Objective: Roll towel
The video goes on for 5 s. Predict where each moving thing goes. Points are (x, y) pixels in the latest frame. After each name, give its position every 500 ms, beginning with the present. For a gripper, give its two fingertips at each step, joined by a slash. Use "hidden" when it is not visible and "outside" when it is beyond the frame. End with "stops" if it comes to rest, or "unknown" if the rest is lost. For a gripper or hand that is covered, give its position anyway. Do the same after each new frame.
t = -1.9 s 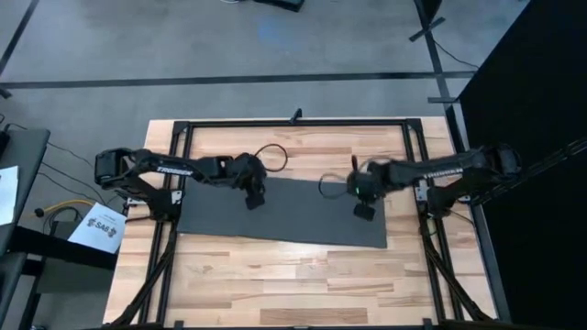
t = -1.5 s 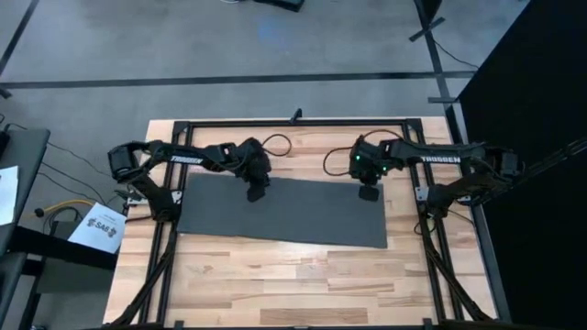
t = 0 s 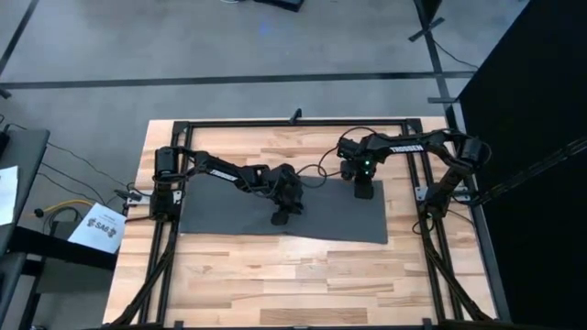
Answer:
dark gray towel: (283, 207) (286, 196) (287, 195) (286, 192) (286, 189) (285, 187) (285, 187) (283, 189) (283, 192) (283, 194) (283, 197)
left gripper: (300, 214)/(304, 205) (299, 203)/(303, 196) (308, 210)/(311, 203) (313, 202)/(316, 195) (315, 196)/(316, 190) (314, 192)/(315, 186) (316, 194)/(315, 187) (312, 209)/(315, 202) (310, 214)/(313, 207) (309, 219)/(312, 211) (307, 224)/(311, 216)
right gripper: (360, 186)/(361, 178) (349, 171)/(349, 165) (343, 184)/(343, 179) (342, 182)/(342, 176) (342, 186)/(342, 180) (341, 190)/(341, 185) (343, 180)/(343, 174) (346, 170)/(346, 165) (356, 174)/(357, 168) (366, 179)/(367, 172) (376, 184)/(378, 175)

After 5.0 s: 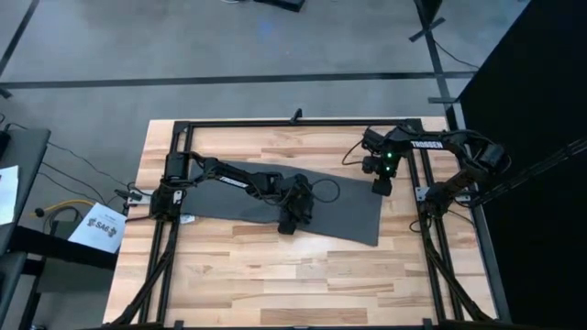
dark gray towel: (283, 197) (283, 195) (284, 190) (284, 187) (284, 185) stops
left gripper: (307, 224)/(311, 216) (308, 224)/(312, 216) (318, 207)/(320, 201) (321, 208)/(323, 201) (327, 204)/(329, 197) (327, 198)/(329, 192) (324, 199)/(325, 193) (321, 204)/(323, 197) (323, 197)/(325, 192) stops
right gripper: (376, 184)/(378, 175) (374, 182)/(376, 175) (359, 174)/(360, 169) (355, 177)/(355, 171) (355, 185)/(355, 180) (359, 195)/(359, 189) (361, 199)/(361, 194) (360, 200)/(360, 195) (360, 202)/(360, 196) (360, 195)/(360, 190) (360, 189)/(360, 184)

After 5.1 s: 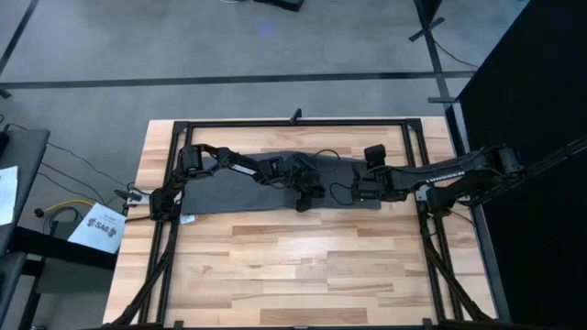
left gripper: (324, 195)/(325, 190) (333, 192)/(336, 185) (350, 194)/(352, 187) (365, 191)/(366, 184) (366, 182)/(366, 176) (367, 181)/(367, 175) (369, 182)/(369, 176) (371, 181)/(371, 175) (369, 183)/(369, 177) (361, 191)/(361, 184) (339, 193)/(338, 186)
right gripper: (360, 188)/(360, 182) (359, 187)/(359, 179) (358, 179)/(359, 170) (358, 177)/(359, 168) (356, 175)/(357, 166) (356, 174)/(357, 165) (357, 172)/(358, 164) (357, 170)/(358, 164) (359, 169)/(359, 164) (361, 179)/(361, 173) (364, 195)/(363, 189)

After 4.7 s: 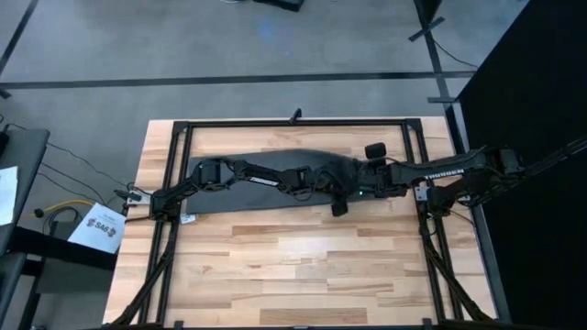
left gripper: (357, 194)/(357, 187) (327, 192)/(325, 185) (309, 197)/(307, 192) (308, 200)/(307, 194) (308, 201)/(307, 196) (308, 202)/(307, 196) (308, 202)/(307, 196) (308, 202)/(307, 196) (308, 203)/(307, 196) (299, 205)/(299, 197) (279, 197)/(278, 188)
right gripper: (361, 185)/(361, 180) (365, 201)/(364, 195) (366, 208)/(364, 203) (368, 215)/(365, 209) (369, 219)/(366, 213) (369, 222)/(366, 216) (369, 224)/(367, 219) (369, 226)/(368, 220) (369, 226)/(368, 220) (372, 229)/(371, 220) (373, 226)/(372, 216)

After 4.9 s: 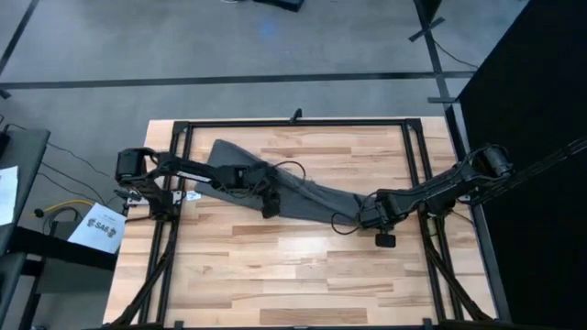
dark gray towel: (286, 191) (289, 190) (292, 190) (295, 189) (298, 189) (298, 190) (305, 196) stops
left gripper: (281, 198)/(280, 189) (271, 193)/(269, 184) (261, 189)/(259, 180) (257, 188)/(255, 179) (255, 188)/(253, 179) (253, 191)/(251, 182) (259, 197)/(257, 189) (260, 200)/(258, 192) (259, 197)/(257, 189) (255, 193)/(253, 184) (239, 189)/(237, 181)
right gripper: (376, 228)/(375, 218) (359, 217)/(359, 205) (342, 205)/(343, 192) (313, 190)/(315, 178) (282, 174)/(284, 162) (282, 170)/(284, 160) (286, 174)/(288, 168) (285, 178)/(287, 172) (284, 178)/(285, 173) (281, 180)/(282, 175) (277, 183)/(278, 178)

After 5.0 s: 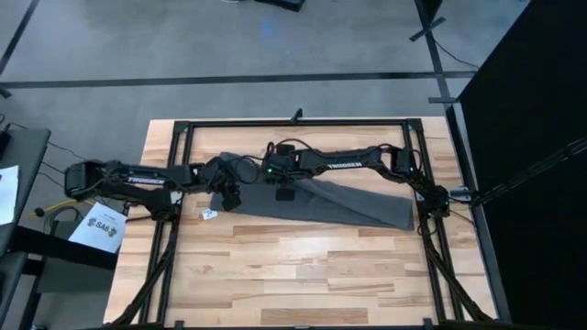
right gripper: (277, 183)/(278, 178) (275, 192)/(275, 186) (273, 202)/(273, 196) (273, 197)/(273, 191) (273, 197)/(273, 191) (272, 200)/(272, 195) (271, 207)/(271, 202) stops

